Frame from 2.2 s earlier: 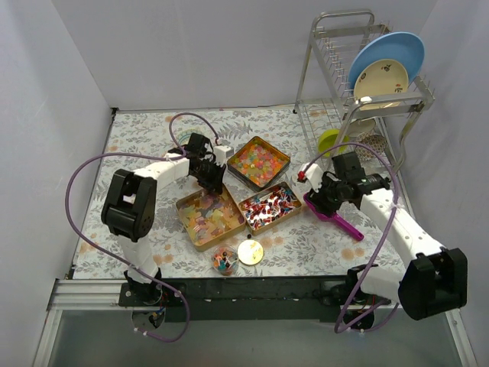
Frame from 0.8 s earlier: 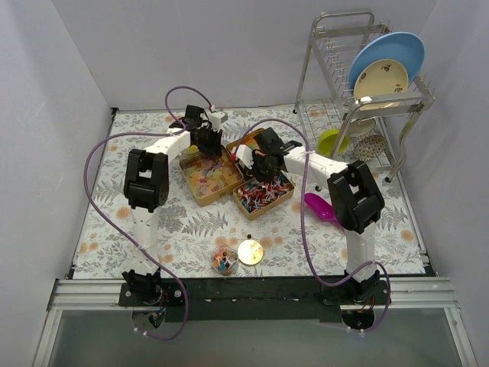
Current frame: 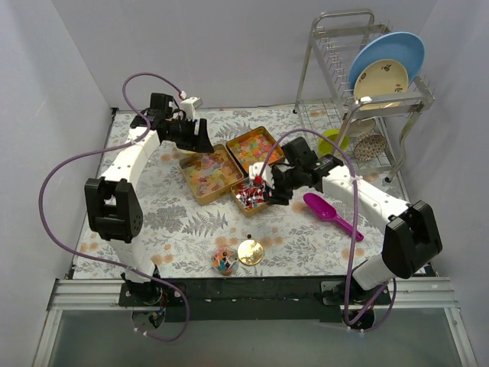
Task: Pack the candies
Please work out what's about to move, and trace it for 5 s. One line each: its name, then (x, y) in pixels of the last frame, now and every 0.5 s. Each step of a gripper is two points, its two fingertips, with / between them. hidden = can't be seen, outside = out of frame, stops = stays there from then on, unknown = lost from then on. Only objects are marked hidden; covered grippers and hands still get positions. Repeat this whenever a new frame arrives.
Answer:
round gold lid: (250, 252) (250, 253) (250, 253) (250, 253) (250, 252) (248, 247) (225, 240) (221, 253) (223, 259) hidden hidden
robot's left gripper: (201, 149)/(214, 151) (198, 165)/(217, 168) (181, 166)/(203, 167) (179, 169)/(202, 170) (174, 167)/(197, 166) (172, 163)/(195, 163) (168, 156)/(191, 155) (157, 155)/(181, 153) stops
robot's right gripper: (266, 203)/(265, 189) (264, 251)/(246, 229) (260, 261)/(240, 243) (260, 257)/(241, 239) (262, 261)/(243, 244) (264, 253)/(247, 236) (237, 243)/(220, 223) (232, 256)/(214, 238) (235, 261)/(216, 244) (234, 263)/(214, 246) (238, 262)/(219, 245)

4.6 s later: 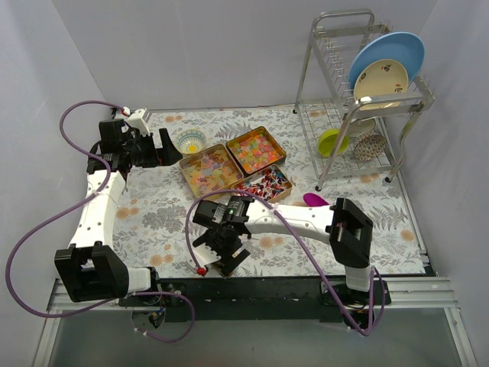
robot's left gripper: (158, 157)/(182, 155) (159, 157)/(182, 154) (160, 162)/(183, 159) (161, 164)/(183, 161) (161, 165)/(183, 162) (160, 165)/(183, 161) (164, 162)/(185, 161) (169, 161)/(188, 159) (164, 162)/(185, 160) (175, 166)/(192, 166) (171, 153)/(189, 155)
robot's right gripper: (234, 263)/(215, 246) (239, 262)/(220, 245) (244, 263)/(224, 246) (241, 265)/(222, 248) (244, 265)/(225, 248) (241, 266)/(223, 248) (248, 263)/(229, 242) (240, 245)/(234, 235) (228, 260)/(226, 257) (240, 254)/(232, 243) (240, 257)/(221, 236)

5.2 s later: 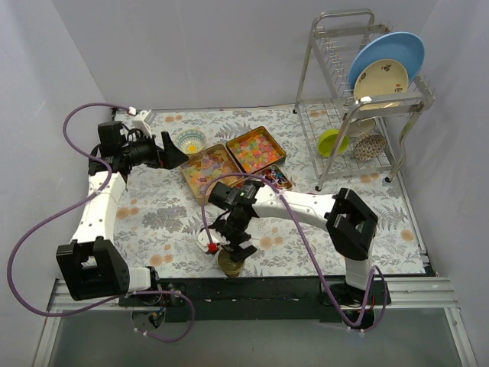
clear jar of candies: (231, 262) (235, 262) (251, 253) (270, 236) (274, 233) (274, 239) (274, 240) (273, 240) (272, 243) (272, 246) (275, 249)
round gold lid: (231, 259) (235, 259) (251, 250) (270, 232) (275, 229) (277, 234) (279, 235) (280, 235) (278, 237) (279, 241) (282, 245)
robot's left gripper: (170, 154)/(188, 157) (170, 159)/(189, 161) (188, 166)/(204, 169) (228, 211)/(238, 229) (247, 228)/(253, 251) (257, 232)/(261, 257) (269, 231)/(274, 257) (269, 228)/(278, 253) (269, 233)/(278, 259) (271, 238)/(278, 261) (274, 242)/(278, 266)
robot's right gripper: (238, 264)/(218, 245) (246, 269)/(225, 252) (262, 255)/(247, 235) (278, 247)/(268, 224) (278, 241)/(272, 216) (281, 250)/(276, 226) (283, 250)/(280, 226) (285, 250)/(282, 226) (282, 252)/(280, 229) (284, 256)/(283, 232) (289, 260)/(288, 236)

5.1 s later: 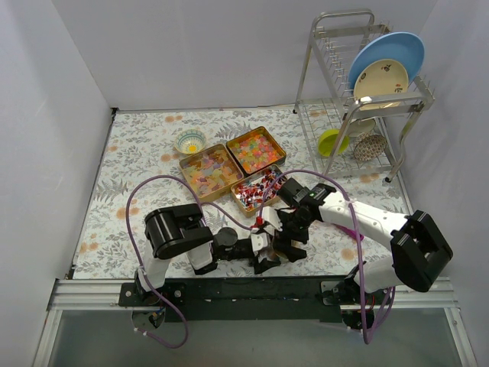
clear jar of candies: (275, 249) (276, 246) (276, 244) (275, 244) (275, 244) (277, 242) (280, 242) stops
round gold lid: (283, 245) (284, 244) (284, 242) (283, 241) (284, 241) (288, 239) (287, 239) (286, 239) (284, 239) (283, 236) (282, 234)
robot's left gripper: (274, 242)/(278, 266) (278, 240)/(281, 264) (278, 236)/(281, 259) (277, 234)/(281, 257) (277, 234)/(281, 257) (278, 234)/(282, 256) (278, 234)/(282, 256) (277, 234)/(281, 256) (277, 234)/(281, 256) (278, 233)/(280, 254) (273, 227)/(278, 253)
robot's right gripper: (290, 260)/(289, 236) (290, 259)/(294, 235) (286, 253)/(295, 229) (286, 253)/(296, 229) (282, 251)/(291, 228) (283, 245)/(293, 223) (287, 227)/(293, 201) (287, 235)/(279, 209) (279, 241)/(273, 218) (278, 232)/(275, 211) (285, 233)/(281, 212)

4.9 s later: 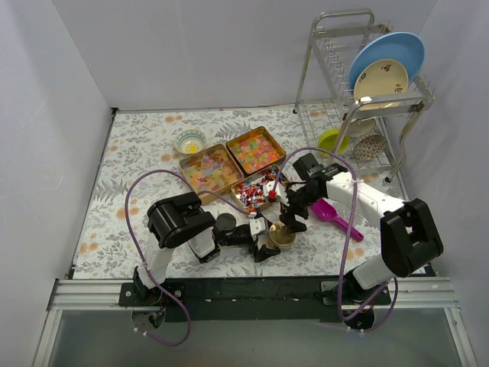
robot's left gripper: (273, 228)/(278, 253) (275, 228)/(281, 253) (282, 233)/(286, 250) (281, 231)/(285, 252) (281, 230)/(285, 251) (281, 230)/(285, 251) (283, 228)/(286, 249) stops
robot's right gripper: (285, 233)/(281, 212) (283, 234)/(280, 213) (284, 235)/(282, 214) (287, 229)/(280, 206) (292, 243)/(283, 222) (316, 254)/(309, 232) (287, 242)/(276, 221) (288, 238)/(279, 216) (290, 241)/(282, 219) (316, 258)/(308, 236) (300, 229)/(295, 206)

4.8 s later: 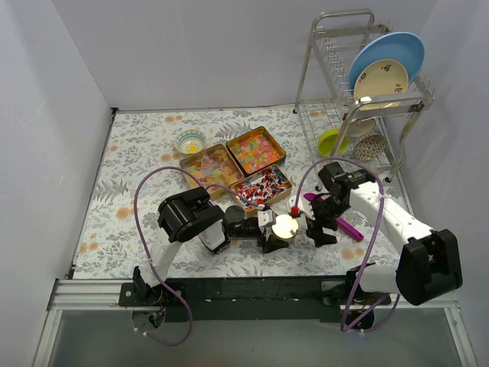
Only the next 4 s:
robot's left gripper: (283, 225)/(286, 246) (283, 225)/(286, 245) (283, 225)/(286, 246) (283, 225)/(286, 246) (283, 224)/(286, 244) (283, 222)/(288, 242) (278, 218)/(285, 242) (264, 226)/(271, 249) (235, 166)/(253, 181)
robot's right gripper: (315, 247)/(310, 224) (293, 235)/(281, 212) (290, 239)/(277, 218) (285, 239)/(281, 216) (282, 236)/(285, 214) (282, 233)/(288, 211) (284, 232)/(290, 210) (287, 231)/(293, 207) (283, 192)/(301, 173)

